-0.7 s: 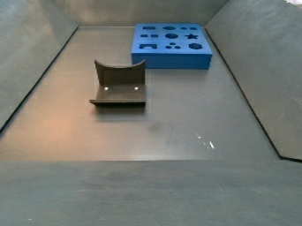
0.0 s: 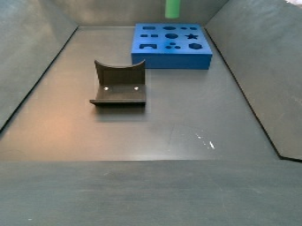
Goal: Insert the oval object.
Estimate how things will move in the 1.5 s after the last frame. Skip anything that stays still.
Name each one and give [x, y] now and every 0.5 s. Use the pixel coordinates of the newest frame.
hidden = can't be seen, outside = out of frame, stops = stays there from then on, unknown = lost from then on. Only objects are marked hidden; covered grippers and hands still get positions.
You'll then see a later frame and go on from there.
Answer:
green oval peg: [173, 3] [172, 8] [171, 12] [170, 12]

